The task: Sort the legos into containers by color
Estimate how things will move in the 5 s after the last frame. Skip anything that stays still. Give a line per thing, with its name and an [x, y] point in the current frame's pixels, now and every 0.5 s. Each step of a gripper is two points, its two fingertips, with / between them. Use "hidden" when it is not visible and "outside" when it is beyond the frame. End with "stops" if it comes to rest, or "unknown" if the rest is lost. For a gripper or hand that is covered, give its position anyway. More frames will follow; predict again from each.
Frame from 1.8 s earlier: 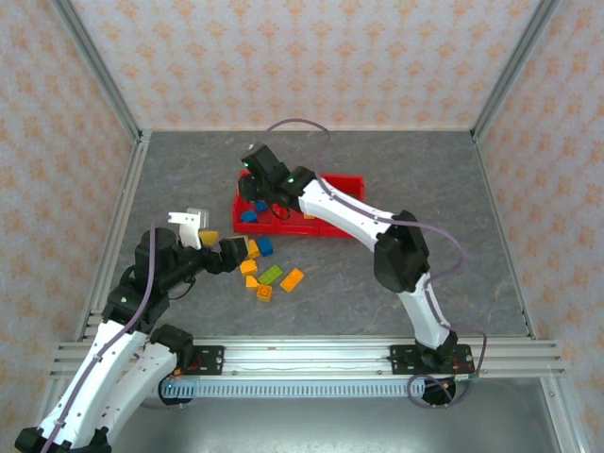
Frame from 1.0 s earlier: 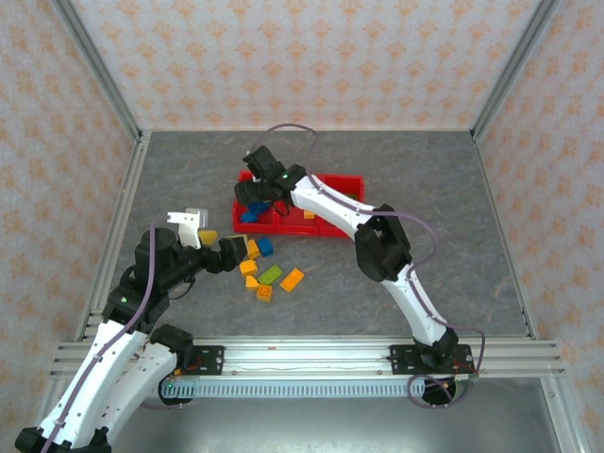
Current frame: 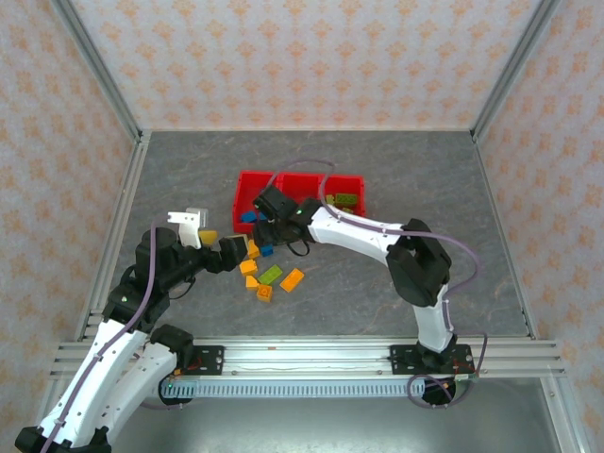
blue lego brick: [265, 246] [265, 246] [266, 247] [273, 251] [279, 254] hidden hidden hidden hidden hidden [250, 201]
robot's right gripper: [261, 237]/[278, 233] [259, 244]/[273, 241] [260, 243]/[272, 240] [280, 248]/[291, 245] [271, 242]/[297, 238] [269, 253]/[293, 255] [280, 252]/[290, 252] [261, 217]/[271, 215] [250, 192]/[259, 190] [235, 191]/[261, 184] [269, 170]/[306, 164]

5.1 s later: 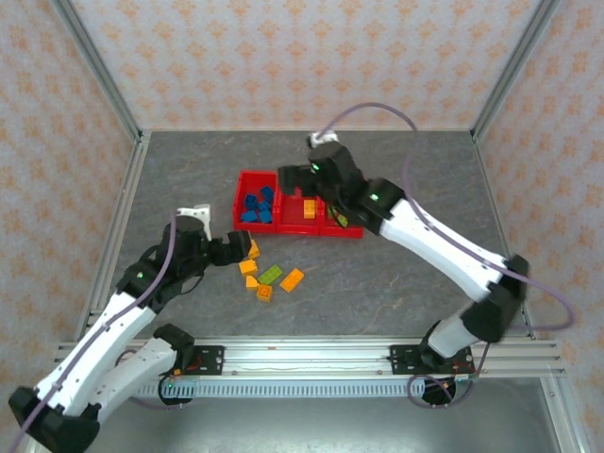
orange square lego brick: [264, 293] hidden hidden hidden hidden hidden hidden hidden hidden hidden [296, 215]
robot's left gripper: [213, 239]/[245, 236] [257, 286]/[289, 293] [241, 292]/[270, 294] [250, 295]/[276, 299] [253, 289]/[276, 291] [257, 287]/[275, 290] [258, 289]/[273, 291] [261, 290]/[270, 291] [285, 235]/[295, 235] [290, 206]/[299, 207] [286, 201]/[306, 202]
robot's right gripper: [285, 171]/[323, 166] [345, 211]/[383, 209] [340, 220]/[376, 219] [338, 222]/[373, 222] [338, 223]/[373, 223] [338, 223]/[374, 223] [337, 224]/[373, 225] [355, 214]/[390, 222] [386, 205]/[420, 221] [391, 217]/[426, 230] [395, 220]/[430, 234]

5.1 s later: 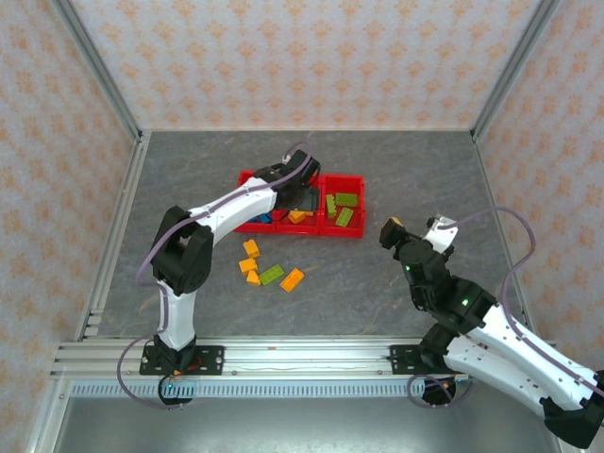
long orange lego brick: [292, 279] [292, 279] [292, 279] [292, 279] [292, 280] [294, 264] [284, 237] [291, 207] [299, 195] stops
robot's left gripper: [284, 198]/[309, 200] [270, 211]/[303, 217] [285, 253]/[311, 265] [288, 268]/[307, 279] [293, 273]/[303, 279] [293, 263]/[302, 267] [278, 217]/[287, 218] [286, 188]/[296, 188] [297, 178]/[308, 178] [279, 177]/[310, 176] [246, 229]/[281, 227]

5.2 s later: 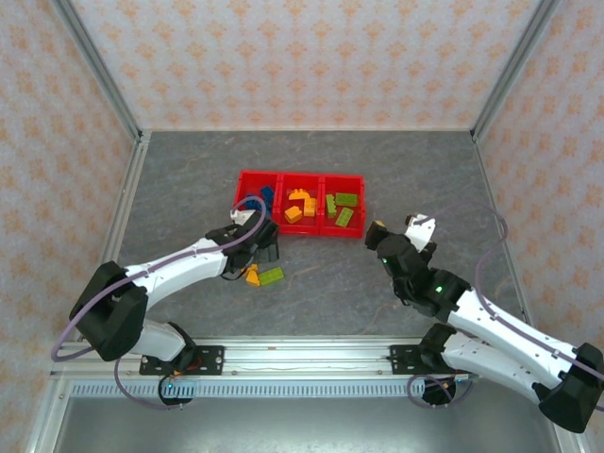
robot's left gripper: [234, 249]/[268, 246] [236, 252]/[260, 249] [238, 245]/[254, 242] [241, 246]/[252, 244] [240, 238]/[250, 235] [235, 218]/[245, 215] [274, 181]/[284, 179] [296, 192]/[306, 192] [297, 201]/[308, 201] [280, 200]/[309, 201] [231, 230]/[265, 224]
robot's right gripper: [381, 224]/[416, 235] [381, 222]/[416, 234] [382, 224]/[417, 235] [381, 225]/[416, 236] [383, 224]/[419, 235] [386, 222]/[422, 234] [396, 220]/[430, 235] stops

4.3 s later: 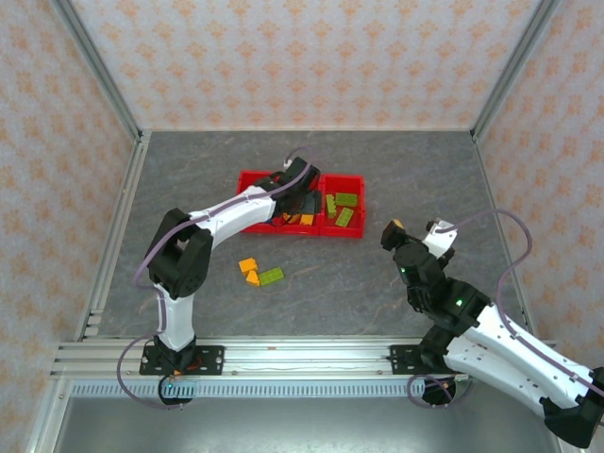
long green lego brick: [270, 277] [270, 277] [270, 277] [273, 275] [278, 272] [281, 281] stops
robot's left gripper: [291, 201]/[314, 201] [249, 209]/[284, 205] [225, 256]/[258, 251] [225, 275]/[259, 272] [237, 266]/[267, 264] [243, 268]/[257, 266] [244, 243]/[257, 241] [278, 183]/[292, 181] [328, 176]/[340, 178] [321, 191]/[334, 193] [296, 182]/[309, 181]
robot's right gripper: [398, 223]/[433, 237] [398, 223]/[433, 238] [397, 224]/[431, 238] [396, 225]/[431, 239] [395, 225]/[430, 239] [395, 225]/[430, 239] [394, 225]/[429, 239] [403, 221]/[438, 236] [426, 223]/[459, 242] stops

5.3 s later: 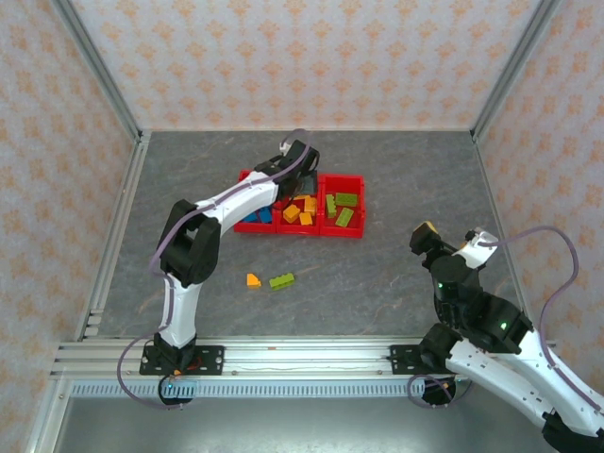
rounded orange lego brick: [253, 280] [253, 280] [253, 281] [253, 281] [253, 281] hidden hidden hidden hidden [307, 193] [307, 193]
robot's left gripper: [288, 182]/[308, 181] [268, 180]/[302, 177] [233, 230]/[267, 223] [233, 268]/[267, 263] [235, 279]/[264, 276] [241, 282]/[258, 281] [246, 280]/[255, 279] [265, 222]/[276, 221] [289, 189]/[299, 189] [295, 184]/[308, 185] [282, 175]/[315, 177]
robot's right gripper: [427, 224]/[461, 243] [425, 223]/[458, 242] [417, 222]/[451, 239] [413, 222]/[447, 238] [411, 223]/[446, 239] [412, 223]/[446, 239] [410, 223]/[444, 239] [409, 223]/[444, 239] [413, 223]/[447, 239] stops

